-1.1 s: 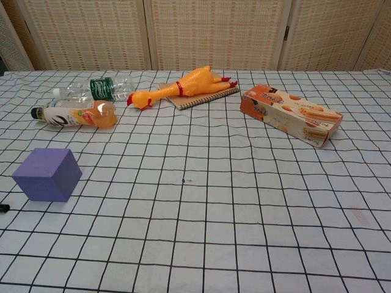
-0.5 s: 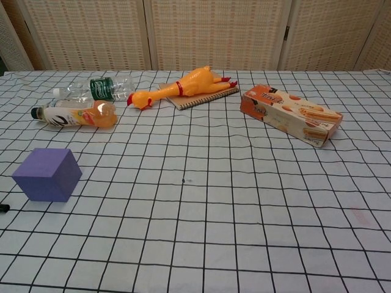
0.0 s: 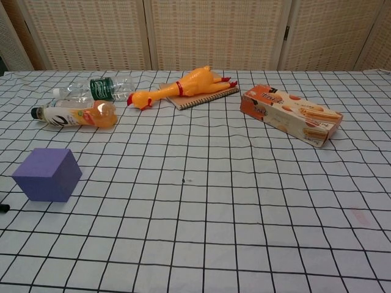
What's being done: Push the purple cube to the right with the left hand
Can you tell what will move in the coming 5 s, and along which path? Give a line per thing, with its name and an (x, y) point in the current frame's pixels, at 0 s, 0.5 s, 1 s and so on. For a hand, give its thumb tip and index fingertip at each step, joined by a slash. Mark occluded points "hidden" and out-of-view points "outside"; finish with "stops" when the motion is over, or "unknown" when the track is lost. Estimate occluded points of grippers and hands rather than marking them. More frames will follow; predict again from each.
purple cube: (48, 175) (48, 175) (48, 175) (48, 175) (48, 175) (51, 175) (70, 175) (96, 178) (119, 185) (141, 193) (169, 199)
green marker with black cap: (3, 208) (2, 211) (3, 199) (2, 190) hidden (5, 166) (14, 166) (41, 165) (64, 170) (84, 179) (113, 186)
left robot hand: outside outside outside outside outside outside (12, 172)/(18, 161) (39, 171)/(45, 161) (61, 176)/(67, 165) (80, 185)/(87, 174) (104, 191)/(112, 180)

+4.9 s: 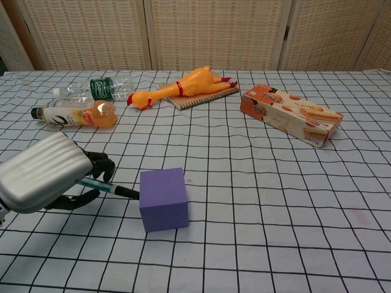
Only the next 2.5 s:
purple cube: (163, 200) (191, 200) (215, 204) (234, 206) (239, 206) (239, 206)
green marker with black cap: (107, 187) (135, 187) (159, 192) (172, 194) (116, 193) (37, 196)
left robot hand: (98, 192)/(106, 181) (123, 191)/(131, 180) (146, 195)/(155, 184) (158, 196)/(167, 185) (104, 196)/(112, 186) (26, 200)/(34, 189)

